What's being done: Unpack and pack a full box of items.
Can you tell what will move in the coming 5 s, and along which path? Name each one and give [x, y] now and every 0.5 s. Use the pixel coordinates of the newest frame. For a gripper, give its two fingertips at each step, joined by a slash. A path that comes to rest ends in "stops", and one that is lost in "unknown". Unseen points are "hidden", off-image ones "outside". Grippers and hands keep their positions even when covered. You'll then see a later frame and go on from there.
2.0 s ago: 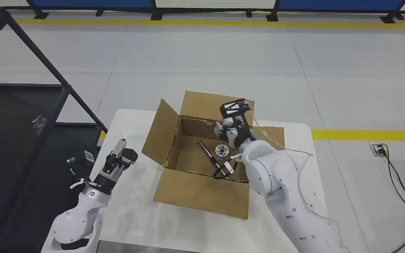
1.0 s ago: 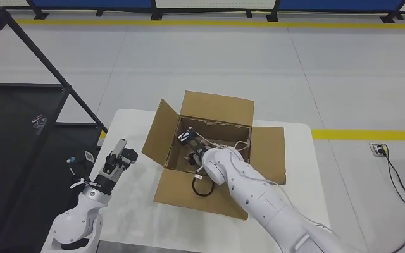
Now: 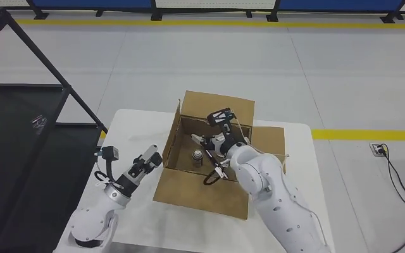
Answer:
robot's left gripper: [157, 155]/[154, 146] [174, 159]/[178, 150] [181, 160]/[188, 150] [181, 160]/[188, 150] [180, 160]/[187, 150] [178, 159]/[185, 147] [178, 158]/[184, 145] [160, 152]/[160, 138] [149, 190]/[150, 173] [158, 198]/[155, 183] [165, 183]/[149, 163]
robot's right gripper: [190, 138]/[223, 125] [228, 138]/[255, 130] [261, 144]/[276, 137] [281, 142]/[290, 150] [273, 141]/[270, 141] [221, 138]/[229, 137] [202, 146]/[220, 142] [211, 127]/[227, 127] [219, 117]/[234, 120] [257, 97]/[268, 113] [249, 100]/[257, 117]

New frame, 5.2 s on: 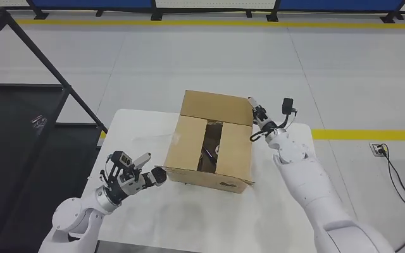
cardboard box: [211, 143] [211, 146] [211, 150] stops
robot's left gripper: [165, 174]/[147, 153] [167, 158]/[151, 139] [173, 154]/[167, 139] [176, 151]/[173, 137] [177, 148]/[175, 133] [178, 148]/[177, 132] [156, 142]/[144, 125] [140, 143]/[124, 125] [150, 158]/[137, 136] [158, 148]/[144, 125] [156, 140]/[139, 119]
robot's right gripper: [249, 97]/[253, 114] [263, 94]/[255, 107] [259, 101]/[251, 109] [245, 108]/[243, 120] [231, 119]/[235, 133] [228, 130]/[233, 143] [232, 132]/[234, 146] stops

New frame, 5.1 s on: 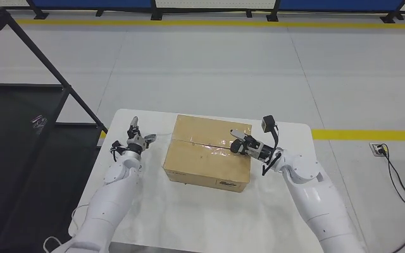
clear tape strip: [151, 136] [147, 131] [146, 127] [145, 127] [147, 123] [156, 119] [170, 118] [182, 122] [195, 126] [200, 129] [205, 133]
robot's left gripper: [153, 137]/[134, 117] [139, 128]/[116, 111] [133, 121]/[107, 106] [128, 120]/[100, 106] [131, 112]/[102, 99] [150, 106]/[127, 92] [171, 108]/[156, 95] [192, 114]/[183, 99] [206, 121]/[203, 106] [217, 125]/[219, 111] [227, 129]/[230, 115]
robot's right gripper: [232, 130]/[233, 145] [232, 130]/[233, 145] [233, 130]/[233, 144] [235, 124]/[233, 142] [240, 122]/[236, 139] [266, 120]/[252, 135] [274, 123]/[259, 139] [277, 125]/[261, 141] [279, 128]/[263, 143] [285, 132]/[267, 146] [288, 132]/[270, 146]

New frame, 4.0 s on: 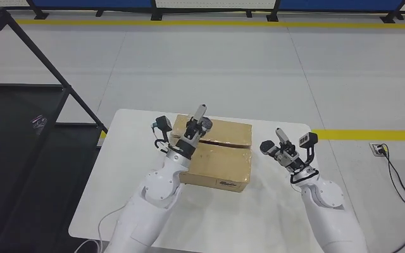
clear tape strip: [195, 126] [200, 129] [205, 133] [210, 136] [211, 137] [210, 143] stops
robot's left gripper: [206, 121]/[203, 106] [217, 125]/[219, 111] [227, 129]/[230, 115] [234, 133]/[239, 118] [239, 130]/[243, 114] [181, 115]/[172, 103] [167, 128]/[154, 117] [166, 128]/[152, 117] [165, 128]/[150, 117] stops
robot's right gripper: [279, 128]/[263, 143] [285, 132]/[267, 146] [288, 132]/[270, 146] [291, 132]/[272, 147] [291, 133]/[272, 147] [270, 136]/[256, 145] [256, 155]/[255, 162] [243, 149]/[247, 164] [243, 145]/[247, 162] [240, 146]/[244, 160] [241, 147]/[242, 149]

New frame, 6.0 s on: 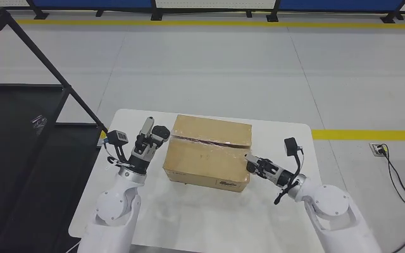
robot's right gripper: [245, 154]/[249, 162] [245, 155]/[250, 166] [241, 152]/[246, 162] [244, 153]/[244, 153] [243, 142]/[243, 142] [246, 142]/[246, 143] [248, 144]/[248, 144] [245, 142]/[251, 146] [249, 140]/[254, 144] [249, 142]/[254, 147] [246, 146]/[252, 153]

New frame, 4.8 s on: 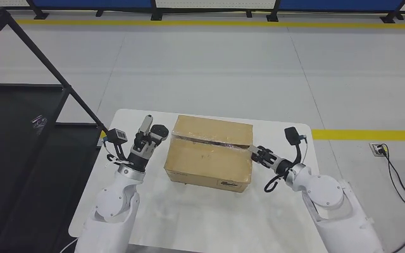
robot's left gripper: [163, 128]/[148, 117] [163, 128]/[148, 117] [163, 128]/[148, 117] [171, 131]/[157, 114] [173, 130]/[162, 110] [180, 131]/[172, 110] [185, 135]/[182, 112] [195, 137]/[194, 115] [205, 138]/[206, 116] [211, 139]/[214, 117] [217, 142]/[220, 120]
robot's right gripper: [248, 145]/[254, 151] [246, 147]/[252, 153] [249, 146]/[249, 147] [251, 138]/[251, 138] [250, 133]/[251, 133] [249, 132]/[250, 132] [249, 133]/[249, 133] [249, 138]/[249, 138] [252, 138]/[252, 138] [253, 141]/[253, 141] [253, 141]/[253, 141]

